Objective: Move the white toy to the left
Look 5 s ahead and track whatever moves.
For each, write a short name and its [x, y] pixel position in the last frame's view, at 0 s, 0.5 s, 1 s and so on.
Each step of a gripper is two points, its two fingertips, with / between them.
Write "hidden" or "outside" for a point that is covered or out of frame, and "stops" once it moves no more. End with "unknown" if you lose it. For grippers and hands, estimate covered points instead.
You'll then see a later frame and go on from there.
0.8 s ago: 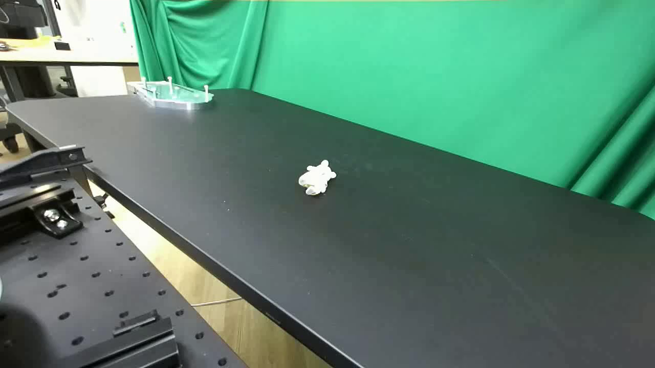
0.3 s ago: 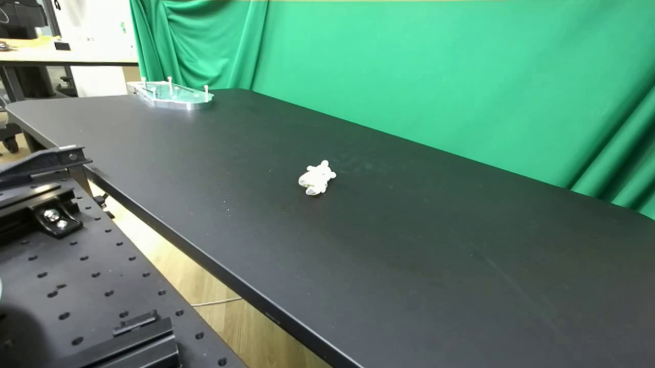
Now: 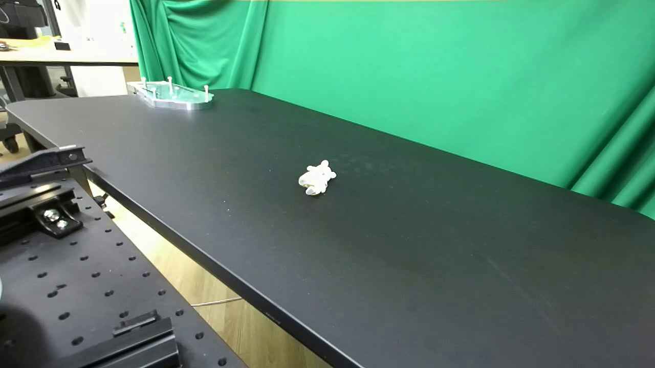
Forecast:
small white plush toy: [317, 178] [317, 178] [317, 178] [317, 178] [317, 178] [317, 178] [317, 178] [318, 178] [319, 178] [330, 168] [331, 158]
gripper: outside outside [396, 23]/[329, 20] [359, 85]/[302, 76] [346, 121]/[293, 113] [344, 132]/[291, 124] [349, 165]/[297, 156] [354, 176]/[308, 166] [339, 187]/[312, 180] [337, 181]/[322, 178] [349, 159]/[335, 156]

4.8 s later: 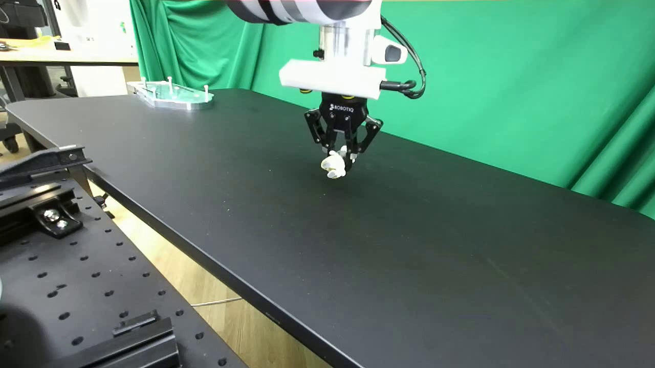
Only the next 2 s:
small white plush toy: [336, 162] [324, 154] [312, 146] stops
gripper: [347, 169]/[332, 166] [341, 151]/[328, 148] [323, 151]/[308, 147] [333, 129]/[301, 123] [341, 99]/[304, 94]

